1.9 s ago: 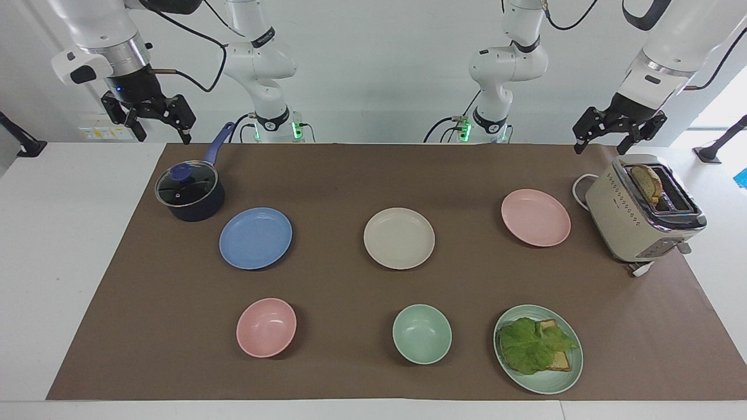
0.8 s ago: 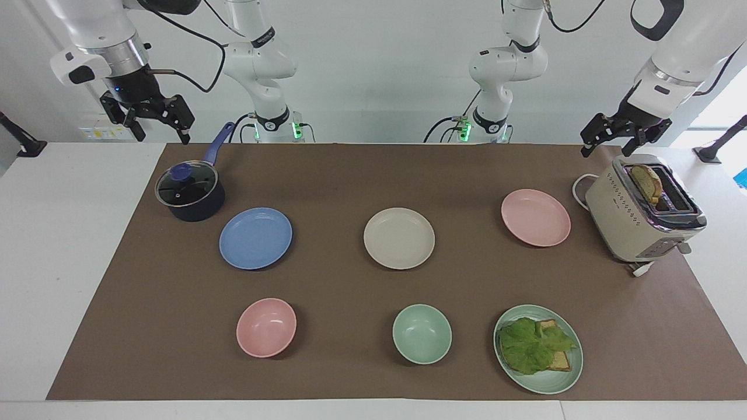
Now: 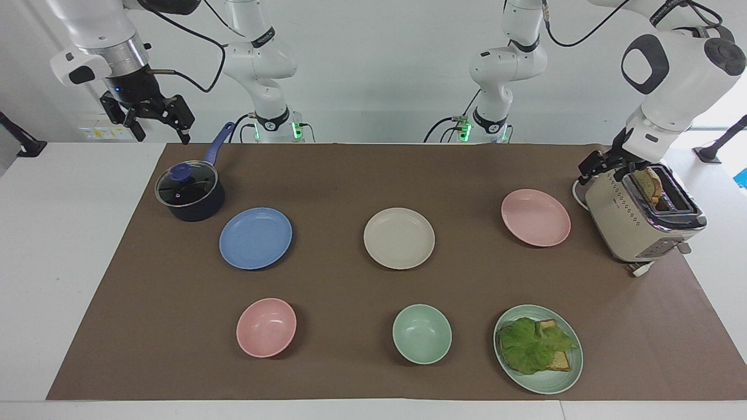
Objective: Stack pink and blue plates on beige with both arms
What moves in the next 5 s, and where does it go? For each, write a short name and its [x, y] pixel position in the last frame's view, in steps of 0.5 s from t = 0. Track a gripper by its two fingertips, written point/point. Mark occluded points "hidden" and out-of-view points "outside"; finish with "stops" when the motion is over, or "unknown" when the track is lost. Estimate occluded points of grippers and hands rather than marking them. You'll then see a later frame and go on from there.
pink plate: [536, 217] [536, 217] [536, 217] [536, 217] [536, 217] [534, 219] [534, 220] [539, 211] [524, 204] [475, 206] [424, 213]
right gripper: [580, 184]/[615, 180] [567, 197]/[598, 194] [558, 209]/[585, 205] [554, 215]/[578, 211] [553, 216]/[575, 213] [557, 217]/[567, 216] [561, 214]/[565, 215] [569, 203]/[573, 204] [556, 194]/[559, 196] [507, 194]/[510, 197] [455, 201]/[459, 204]

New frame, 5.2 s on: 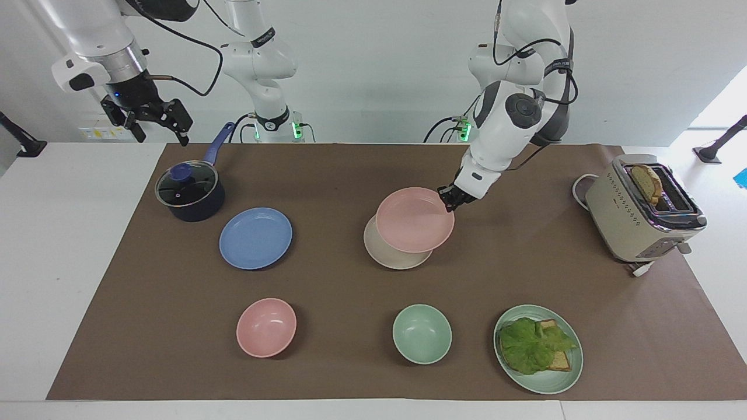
pink plate: [414, 219] [404, 229] [402, 230] [400, 237] stops
blue plate: [256, 238] [256, 238] [256, 238] [256, 238] [256, 238] [256, 238] [256, 238] [255, 238] [254, 241] [262, 237] [277, 225]
left gripper: [141, 141]/[184, 145] [141, 141]/[186, 145] [141, 141]/[186, 145] [142, 142]/[186, 146] [154, 177]/[194, 177] [172, 222]/[210, 219] [189, 245]/[223, 243] [206, 247]/[226, 243] [218, 246]/[224, 242] [225, 240]/[231, 235] [238, 230]/[243, 225]
right gripper: [445, 207]/[449, 210] [432, 216]/[437, 219] [428, 217]/[434, 220] [423, 223]/[449, 219] [460, 227]/[493, 221] [517, 213]/[553, 208] [556, 189]/[596, 184] [571, 174]/[612, 169] stops

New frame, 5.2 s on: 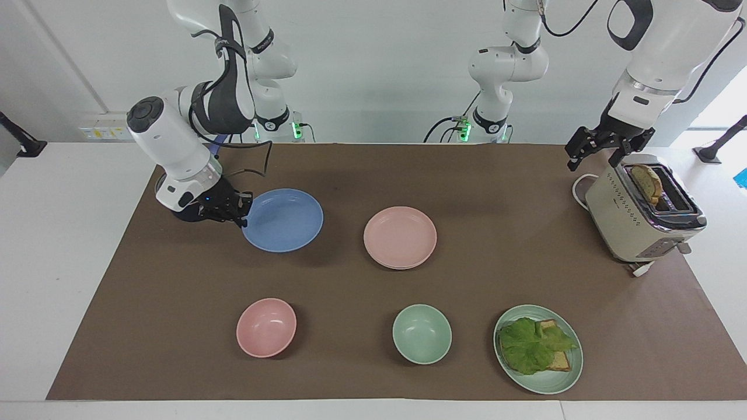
blue plate: [282, 220] [303, 215] [339, 213] [378, 221] [392, 227] [395, 232] [400, 236] stops
left gripper: [242, 226]/[247, 222] [263, 224]/[268, 221] [301, 223]/[307, 219] [340, 228]/[346, 223] [355, 232]/[361, 228] [354, 236]/[366, 230] [350, 239]/[372, 231] [312, 239]/[348, 231] [244, 212]/[287, 211] [195, 178]/[241, 182] [165, 144]/[208, 149]

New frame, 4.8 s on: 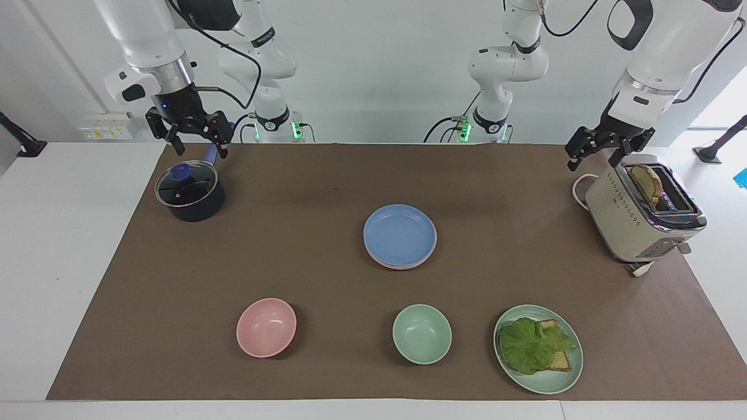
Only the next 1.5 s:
left gripper: [181, 154]/[225, 157] [140, 128]/[181, 135] [152, 139]/[195, 145] [155, 139]/[198, 145]

